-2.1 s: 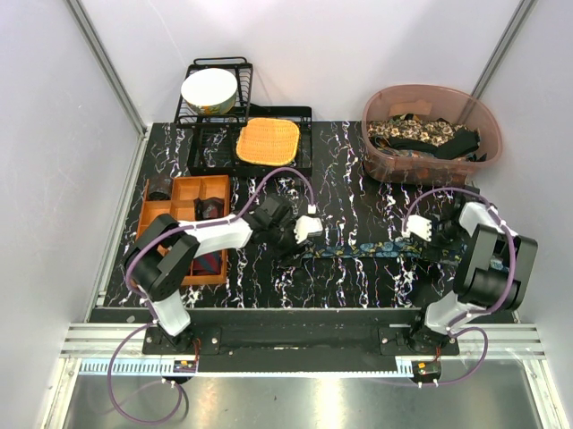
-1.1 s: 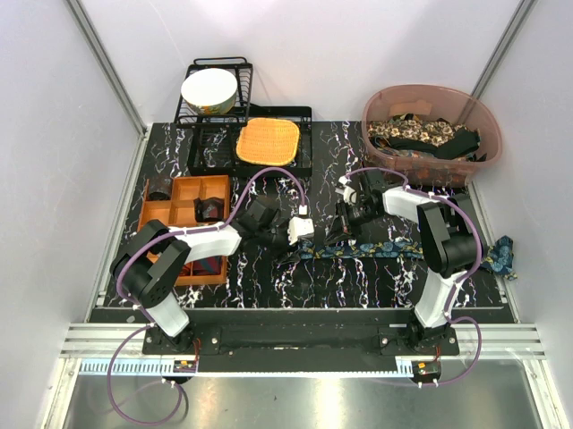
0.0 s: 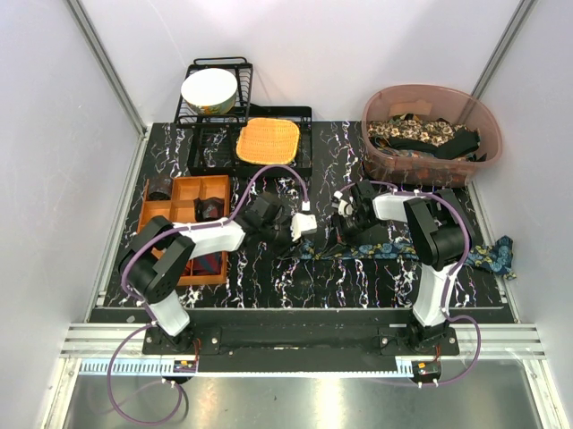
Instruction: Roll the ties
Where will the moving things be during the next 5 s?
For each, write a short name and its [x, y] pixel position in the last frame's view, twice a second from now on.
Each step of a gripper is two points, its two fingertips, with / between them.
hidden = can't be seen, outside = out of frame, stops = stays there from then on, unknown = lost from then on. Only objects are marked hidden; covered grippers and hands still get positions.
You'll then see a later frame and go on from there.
left gripper: [295, 260]/[302, 250] [308, 256]/[312, 250] [310, 260]/[315, 252] [310, 260]/[315, 252] [310, 261]/[316, 252] [311, 259]/[317, 250] [312, 256]/[318, 248] [318, 257]/[323, 250] [318, 256]/[323, 249] [314, 259]/[321, 250] [306, 261]/[313, 250]
right gripper: [320, 256]/[324, 257] [320, 255]/[324, 257] [321, 253]/[327, 250] [322, 250]/[330, 241] [322, 250]/[329, 245] [323, 252]/[328, 250] [326, 253]/[330, 254] [326, 252]/[332, 249] [326, 250]/[334, 241] [326, 251]/[332, 247] [326, 252]/[330, 253]

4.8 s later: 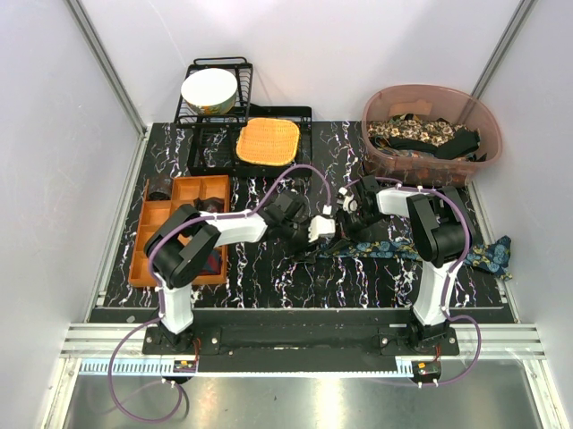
left gripper: [311, 262]/[318, 250] [301, 261]/[308, 249] [312, 254]/[316, 247] [319, 255]/[323, 249] [321, 256]/[325, 249] [321, 256]/[325, 249] [320, 260]/[326, 249] [323, 260]/[329, 251] [325, 260]/[331, 252] [319, 262]/[325, 251] [305, 261]/[312, 250]
right gripper: [326, 252]/[330, 253] [326, 253]/[330, 254] [326, 253]/[330, 254] [327, 253]/[332, 254] [333, 250]/[336, 243] [331, 248]/[337, 238] [329, 252]/[334, 252] stops

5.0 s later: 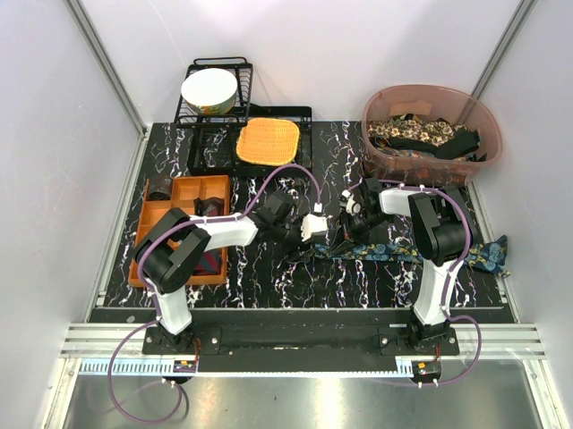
left gripper: [304, 262]/[312, 250] [310, 254]/[315, 249] [320, 253]/[325, 248] [324, 255]/[328, 249] [324, 258]/[329, 250] [314, 258]/[320, 248] [311, 256]/[316, 248] [317, 253]/[321, 248] [323, 255]/[328, 249] stops
right gripper: [328, 255]/[332, 256] [328, 255]/[332, 256] [328, 255]/[332, 256] [328, 255]/[332, 256] [328, 255]/[332, 256] [328, 255]/[332, 256] [328, 255]/[332, 256] [328, 255]/[332, 256] [328, 255]/[332, 255] [331, 254]/[336, 250] [339, 250]/[343, 240]

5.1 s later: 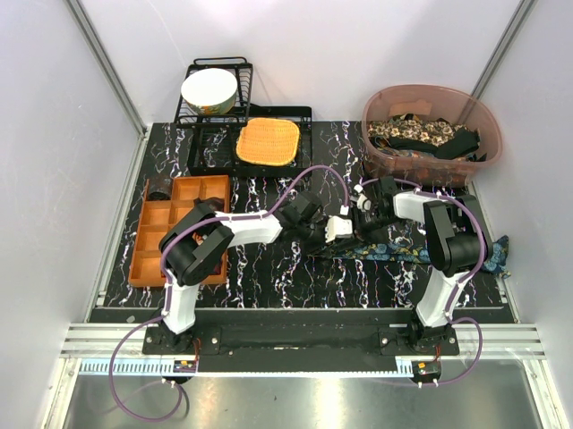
right gripper: [340, 249]/[344, 239] [337, 250]/[342, 240] [333, 254]/[338, 254] [333, 254]/[338, 255] [333, 254]/[338, 255] [332, 254]/[337, 255] [335, 252]/[339, 253] [342, 249]/[345, 243] [346, 247]/[348, 236] [342, 247]/[346, 239] [340, 250]/[344, 250]

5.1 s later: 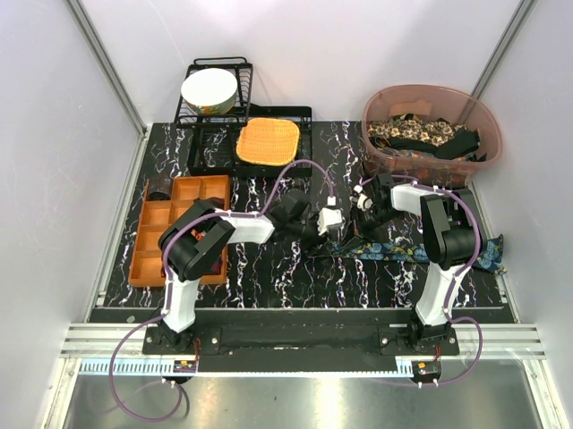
left gripper: [325, 256]/[329, 245] [333, 259]/[329, 245] [334, 257]/[333, 247] [331, 250]/[335, 245] [330, 249]/[334, 244] [329, 248]/[333, 243] [326, 248]/[331, 242] [322, 247]/[326, 240] stops
right gripper: [339, 250]/[344, 251] [337, 252]/[341, 253] [337, 252]/[341, 253] [347, 239]/[347, 229] [342, 241]/[345, 231] [340, 242]/[344, 232] [337, 247]/[342, 245] [336, 248]/[340, 248] [346, 234]/[341, 229] [350, 234]/[341, 229] [349, 237]/[345, 235]

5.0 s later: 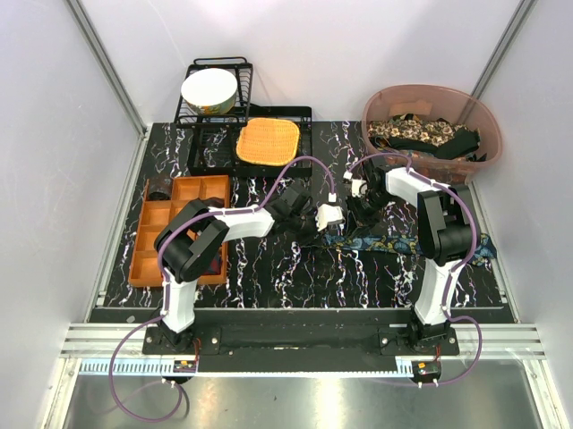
right gripper: [349, 238]/[346, 235] [346, 234]/[342, 232] [342, 247]/[339, 245] [342, 248]/[339, 245] [340, 246]/[337, 241] [343, 236]/[338, 229] [340, 235]/[336, 227] [336, 239]/[334, 230] [334, 242]/[333, 232] stops

